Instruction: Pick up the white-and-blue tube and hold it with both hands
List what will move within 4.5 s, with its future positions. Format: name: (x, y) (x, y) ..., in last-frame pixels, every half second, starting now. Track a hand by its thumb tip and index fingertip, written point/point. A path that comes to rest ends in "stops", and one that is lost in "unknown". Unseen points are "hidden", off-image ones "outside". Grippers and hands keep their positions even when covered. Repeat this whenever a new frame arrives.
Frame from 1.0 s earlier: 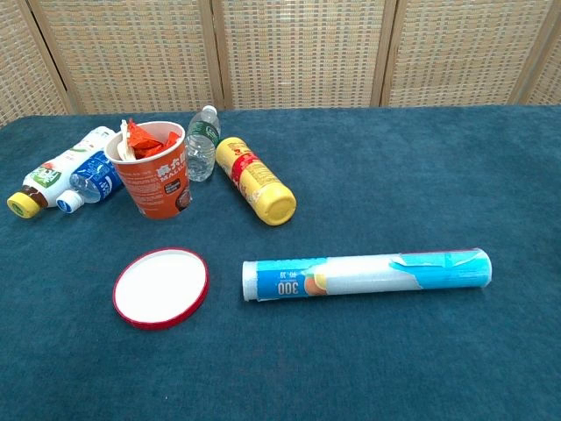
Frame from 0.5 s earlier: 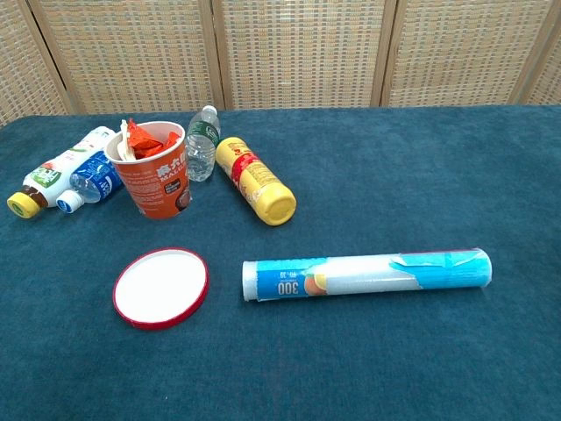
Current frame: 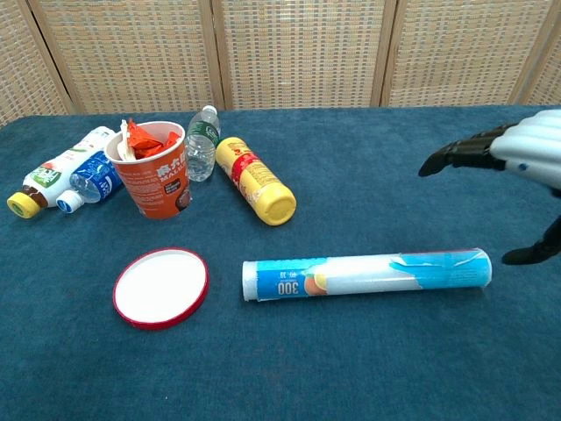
white-and-blue tube: (367, 275) (367, 275) (367, 275) (364, 244) (355, 192) (332, 151) (311, 143) (302, 142) stops
left hand: outside outside outside outside outside (130, 152)/(178, 25) (200, 163)/(244, 62) (242, 180)/(273, 102) (254, 175)/(269, 121) (260, 165)/(270, 123)
right hand: (503, 259)/(420, 174) (439, 288)/(379, 227) (431, 298)/(387, 253) (428, 270)/(392, 227) (419, 223)/(390, 178) (395, 186)/(369, 137) (375, 180)/(351, 131) (367, 178)/(344, 129) (369, 176)/(345, 128) (383, 186)/(335, 105)

